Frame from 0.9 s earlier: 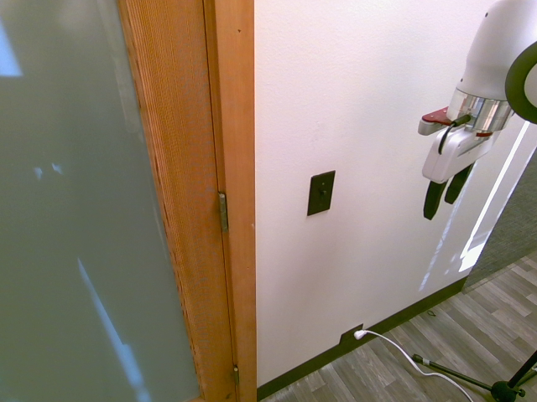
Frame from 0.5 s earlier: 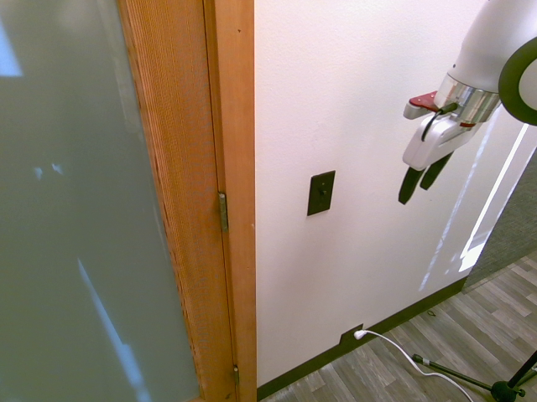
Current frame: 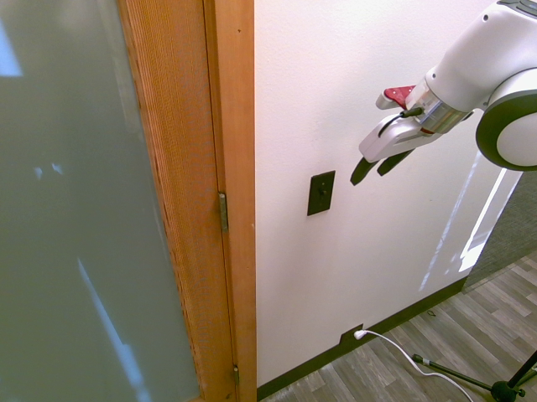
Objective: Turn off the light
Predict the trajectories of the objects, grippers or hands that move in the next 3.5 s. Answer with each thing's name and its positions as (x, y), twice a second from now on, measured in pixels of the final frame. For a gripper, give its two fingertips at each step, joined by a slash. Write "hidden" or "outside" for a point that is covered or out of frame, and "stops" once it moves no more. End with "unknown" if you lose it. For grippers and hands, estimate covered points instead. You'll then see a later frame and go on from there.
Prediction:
robot gripper: (353, 184)/(380, 174) (341, 187)/(371, 178) (321, 185)/(350, 177) (312, 186)/(341, 178) (316, 183)/(340, 176) (323, 182)/(330, 179) (322, 187)/(328, 185) (321, 193)/(326, 191)

